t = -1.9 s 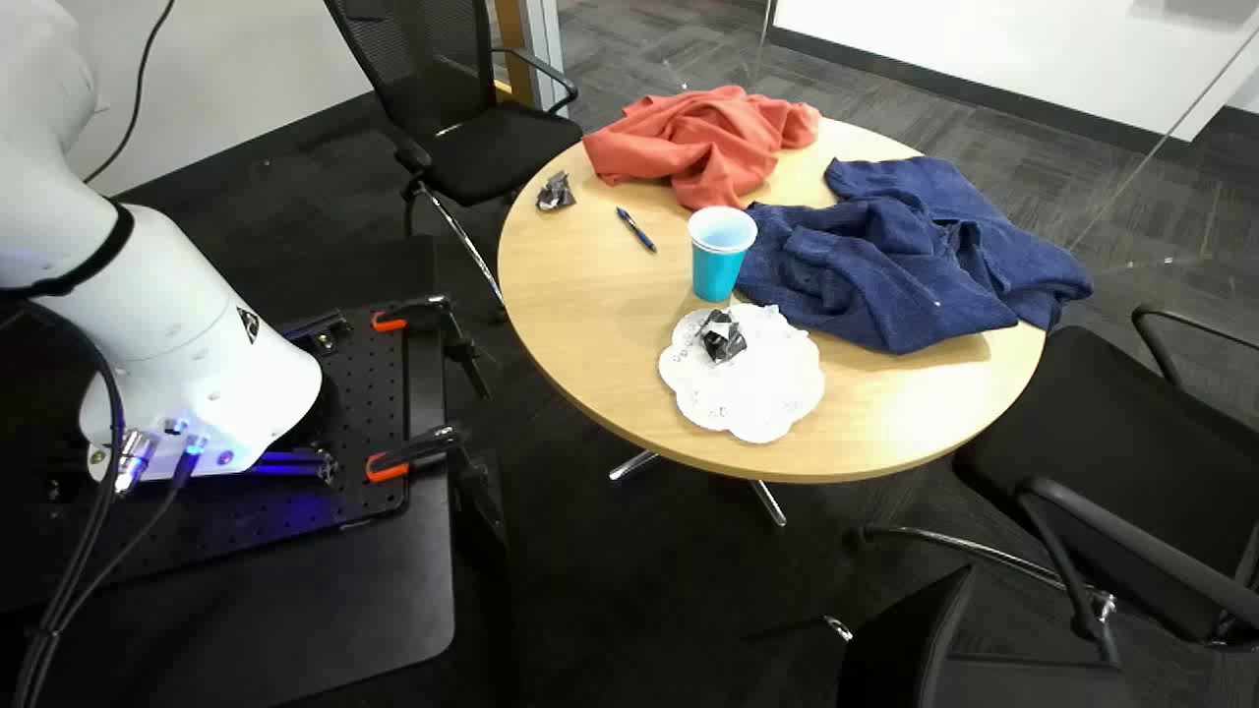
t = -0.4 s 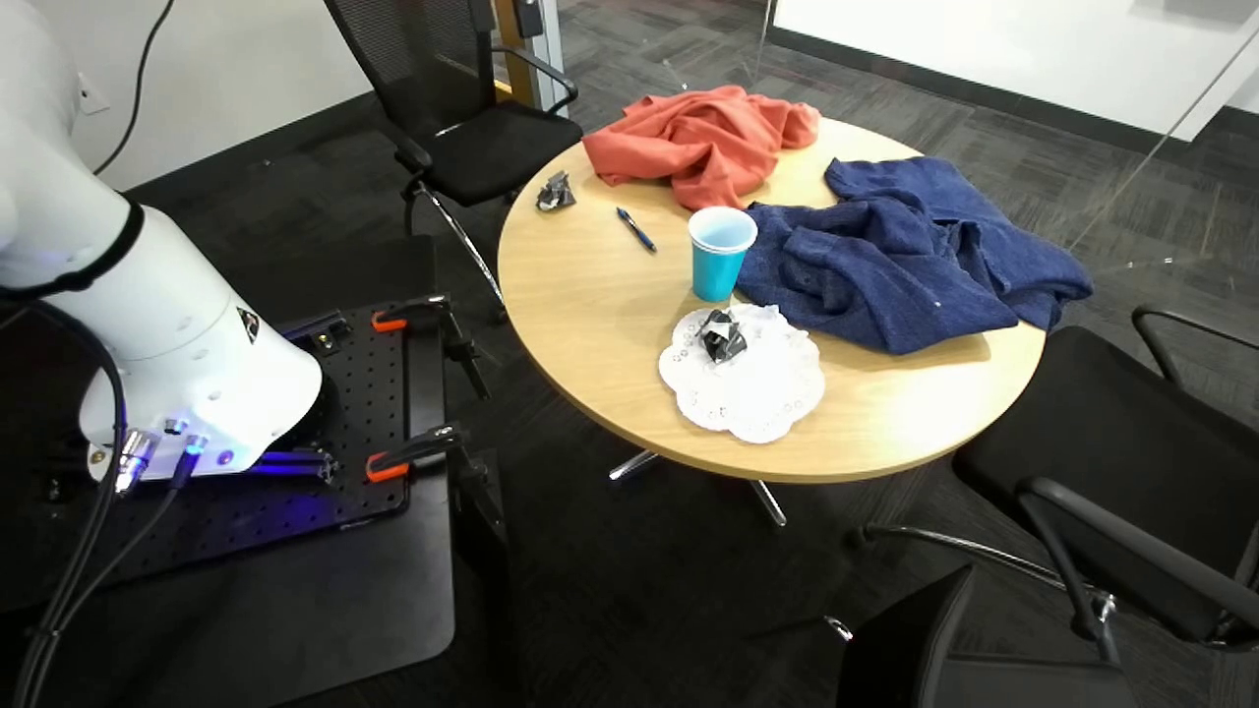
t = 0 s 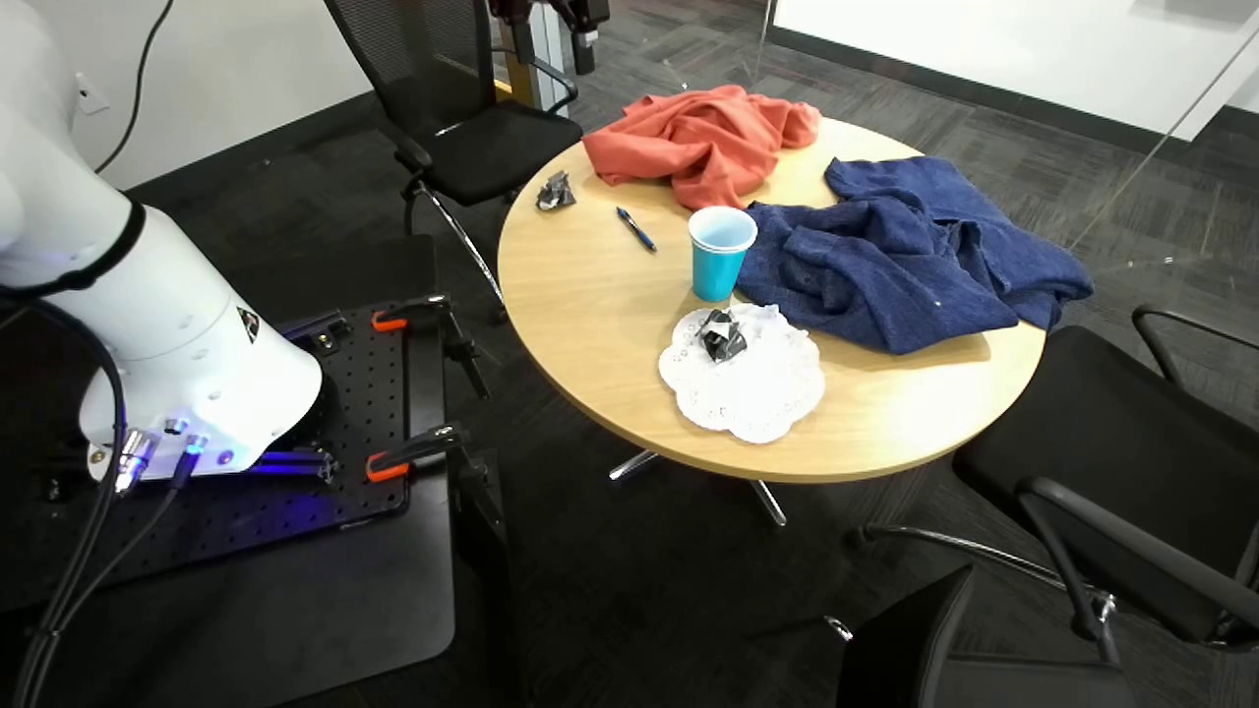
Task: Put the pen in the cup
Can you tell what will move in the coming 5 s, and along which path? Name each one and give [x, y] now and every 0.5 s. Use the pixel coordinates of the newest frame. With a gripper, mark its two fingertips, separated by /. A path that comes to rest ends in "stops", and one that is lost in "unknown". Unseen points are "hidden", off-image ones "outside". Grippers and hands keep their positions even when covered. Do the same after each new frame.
gripper: [587, 72]/[531, 63] [600, 89]/[542, 79] [615, 99]/[556, 92] [634, 138]/[570, 137] [637, 132]/[578, 143] [637, 128]/[579, 141] [641, 141]/[589, 159] [636, 169]/[590, 187] [637, 182]/[594, 198] [644, 197]/[602, 212] [647, 206]/[605, 220]

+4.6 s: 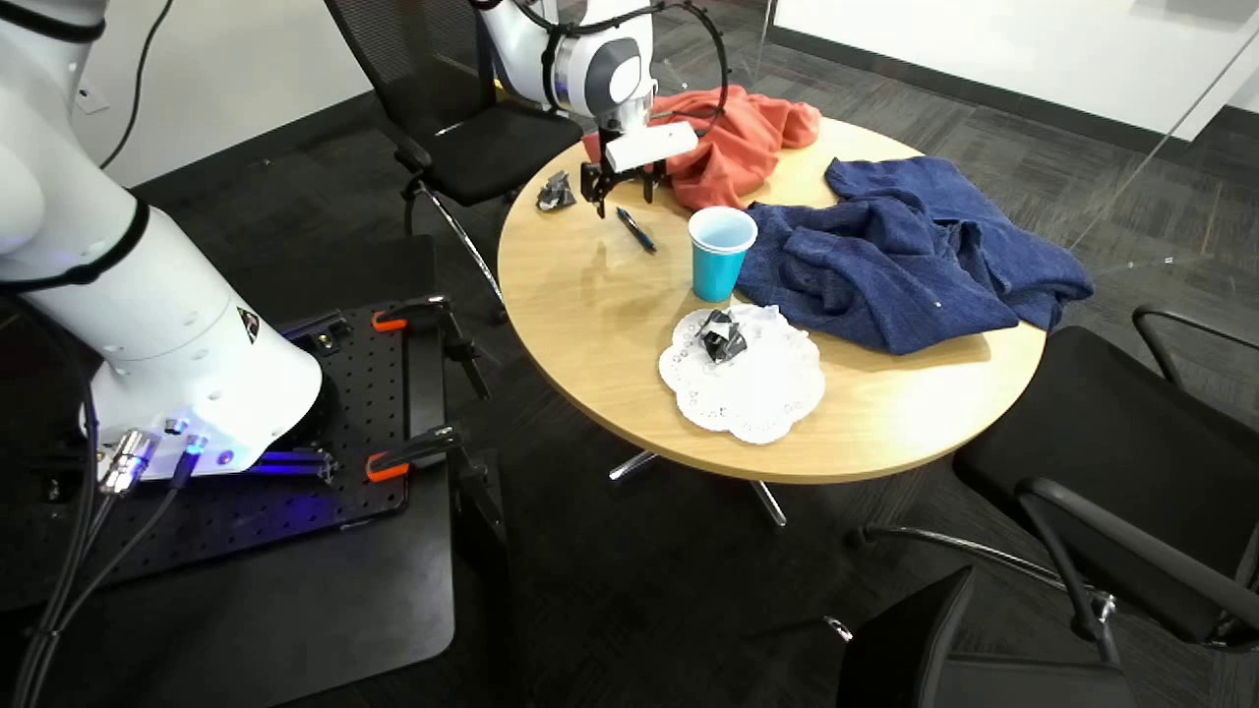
blue and black pen: [635, 230] [635, 230] [635, 230] [639, 214] [645, 185] [649, 150] [635, 132] [635, 134] [667, 147] [699, 159] [703, 157]
gripper: [645, 200]/[603, 215] [647, 207]/[605, 221] [640, 218]/[616, 226] [638, 212]/[631, 214] [648, 170]/[640, 172] [663, 136]/[653, 137] [662, 115]/[652, 116] [660, 118]/[651, 118] [709, 137]/[699, 137] [729, 141]/[719, 140] [739, 139]/[728, 136]

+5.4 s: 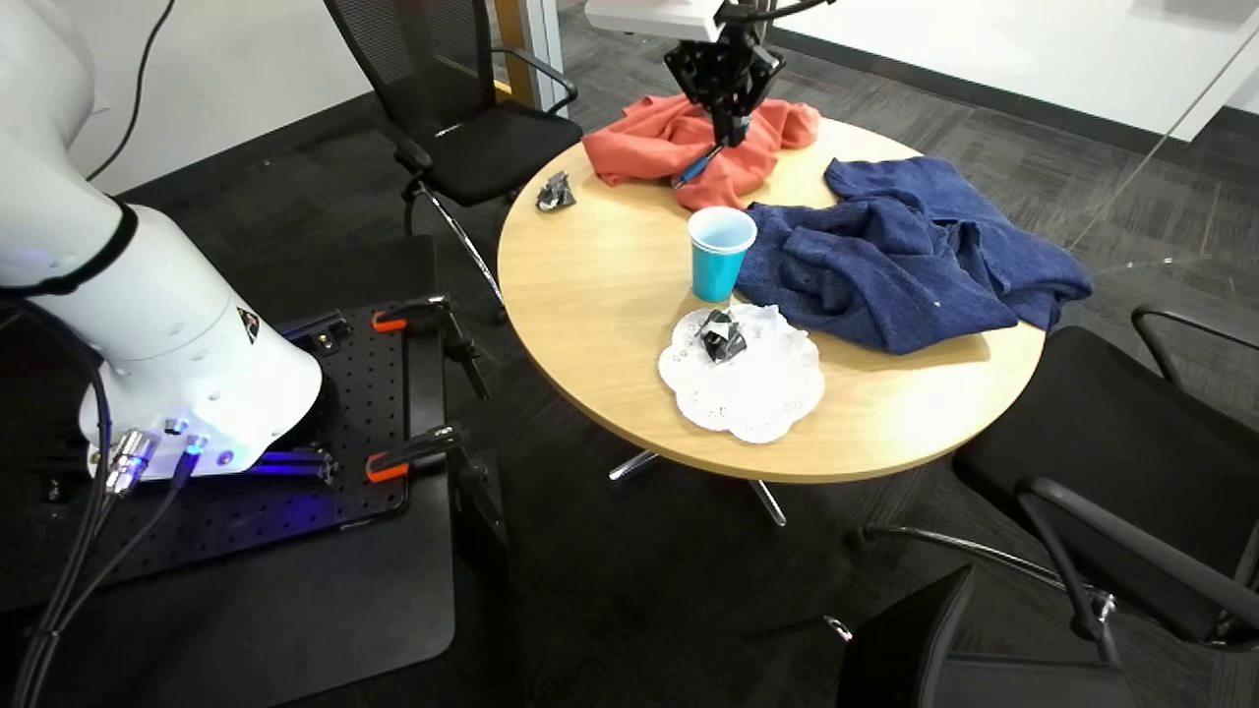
gripper: [738, 141]/[727, 138] [735, 144]/[724, 141] [740, 144]/[728, 141] [746, 133]/[733, 132] [736, 118]/[724, 117] [713, 105]/[701, 105] [706, 105]/[694, 105] [716, 101]/[704, 102] [724, 123]/[713, 124] [728, 144]/[717, 145] [735, 175]/[724, 174]

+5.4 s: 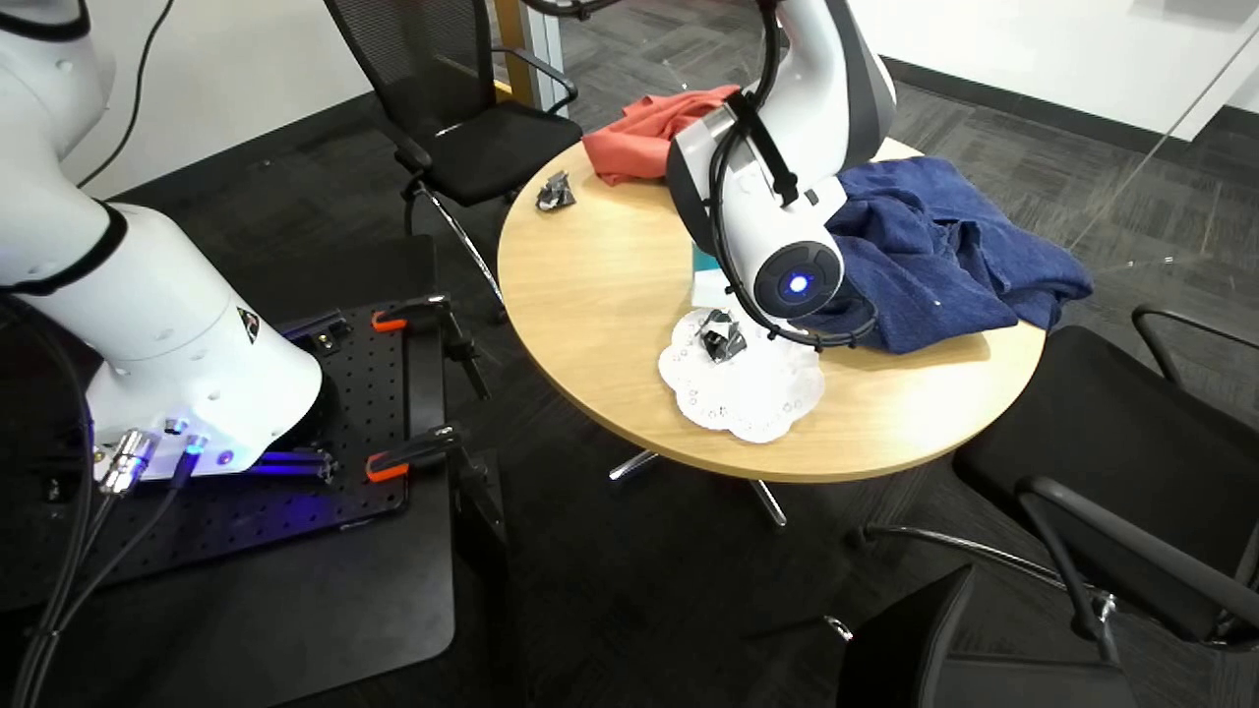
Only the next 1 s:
gripper: [735, 198]/[725, 198] [744, 209]/[714, 207] [772, 166]/[708, 168]

